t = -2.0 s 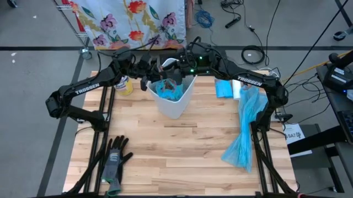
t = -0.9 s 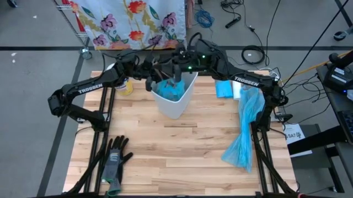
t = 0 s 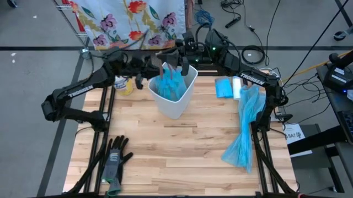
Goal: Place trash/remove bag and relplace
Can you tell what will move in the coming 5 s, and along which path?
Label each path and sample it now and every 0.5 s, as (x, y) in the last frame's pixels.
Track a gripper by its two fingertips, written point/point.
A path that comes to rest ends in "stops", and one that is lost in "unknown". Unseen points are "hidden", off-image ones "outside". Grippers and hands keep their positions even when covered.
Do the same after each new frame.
filled blue trash bag: (171, 89) (170, 86) (177, 74) (186, 61) (212, 52) (225, 61) (248, 64) (249, 80) (215, 98) (214, 104) (210, 108)
robot's left gripper: (165, 72)/(165, 72) (151, 73)/(151, 73) (142, 72)/(142, 72) (141, 72)/(141, 72) (141, 73)/(141, 73) (141, 73)/(141, 73) (141, 73)/(141, 73) (141, 73)/(141, 73) (141, 74)/(141, 74) (142, 75)/(142, 75) (144, 76)/(144, 76)
robot's right gripper: (158, 55)/(158, 55) (161, 48)/(161, 48) (177, 15)/(177, 15) outside outside outside outside outside (247, 48)/(247, 48) (221, 85)/(221, 85) (206, 110)/(206, 110)

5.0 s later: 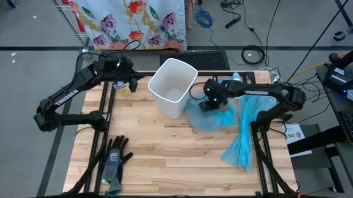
filled blue trash bag: (210, 108) (210, 100) stops
robot's right gripper: (206, 110)/(206, 110) (203, 95)/(203, 95) (197, 92)/(200, 91) (208, 90)/(212, 90) (220, 89)/(224, 88) (227, 82)/(232, 81) (237, 75)/(242, 74) (239, 90)/(244, 90) (249, 97)/(249, 97) (249, 102)/(253, 102) (246, 104)/(254, 105)

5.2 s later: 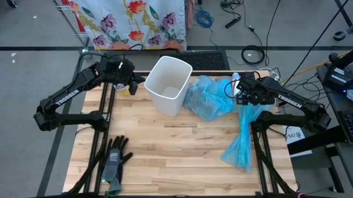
empty blue trash bag: (245, 128) (245, 128) (244, 129) (246, 114) (250, 92) (236, 52) (209, 25) (187, 33) (176, 43) stops
robot's right gripper: (246, 103)/(255, 103) (244, 101)/(252, 101) (243, 109)/(250, 109) (249, 105)/(250, 105) (260, 75)/(260, 75) (232, 38)/(232, 38) (217, 9)/(217, 9) (194, 16)/(194, 16) (190, 12)/(190, 12) (191, 9)/(191, 9) (189, 9)/(189, 9)

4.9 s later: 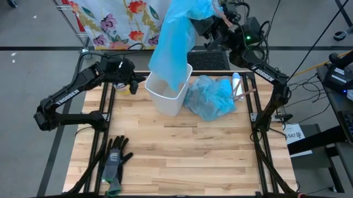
empty blue trash bag: (176, 38) (170, 47) (170, 58) (188, 41) (171, 58) (162, 70) (165, 70) (165, 72) (159, 74) (157, 75) (158, 77)
robot's left gripper: (145, 79)/(145, 79) (144, 80)/(144, 80) (144, 79)/(144, 79) (144, 79)/(144, 79) (144, 78)/(144, 78) (144, 79)/(144, 79) (143, 77)/(143, 77) (143, 77)/(143, 77) (142, 76)/(142, 76) (136, 64)/(136, 64) (140, 55)/(140, 55)
robot's right gripper: (190, 9)/(190, 9) (172, 33)/(172, 33) (176, 50)/(176, 50) (203, 32)/(203, 32) (174, 59)/(174, 59) (168, 72)/(168, 72) (170, 73)/(170, 70) (186, 75)/(187, 70) (189, 72)/(190, 70) (175, 54)/(175, 54) (165, 58)/(165, 58)

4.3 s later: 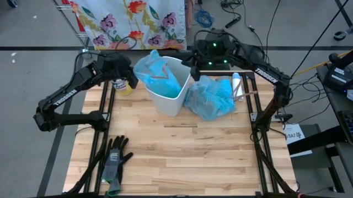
empty blue trash bag: (157, 75) (158, 76) (158, 77) (158, 79) (161, 77) (163, 76) (166, 74) (166, 74) (167, 74) (166, 75) (164, 77)
robot's left gripper: (139, 71)/(139, 71) (136, 55)/(136, 55) (145, 62)/(145, 62) (149, 75)/(149, 75) (159, 72)/(159, 72) (164, 68)/(164, 68) (160, 76)/(160, 76) (153, 68)/(153, 68) (149, 65)/(149, 65) (153, 63)/(153, 63) (152, 70)/(152, 70)
robot's right gripper: (183, 63)/(183, 63) (168, 52)/(168, 52) (178, 67)/(178, 67) (181, 65)/(181, 65) (166, 62)/(166, 62) (175, 70)/(175, 70) (187, 67)/(187, 67) (196, 72)/(196, 72) (195, 73)/(195, 73) (180, 65)/(180, 65) (173, 73)/(173, 73)

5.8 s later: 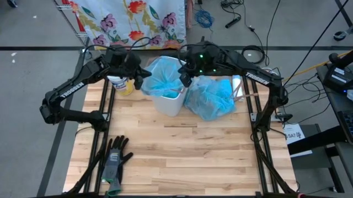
robot's left gripper: (151, 74)/(151, 74) (152, 84)/(152, 84) (152, 90)/(152, 90) (153, 84)/(153, 84) (154, 84)/(154, 84) (151, 94)/(151, 94) (145, 100)/(145, 100) (146, 89)/(146, 89) (137, 68)/(137, 68) (143, 63)/(143, 63) (152, 72)/(152, 72)
robot's right gripper: (179, 70)/(179, 70) (180, 68)/(180, 68) (179, 57)/(179, 57) (171, 72)/(171, 72) (179, 71)/(179, 71) (178, 59)/(178, 59) (183, 59)/(183, 59) (183, 59)/(183, 59) (193, 55)/(193, 55) (192, 54)/(192, 54) (182, 61)/(182, 61)

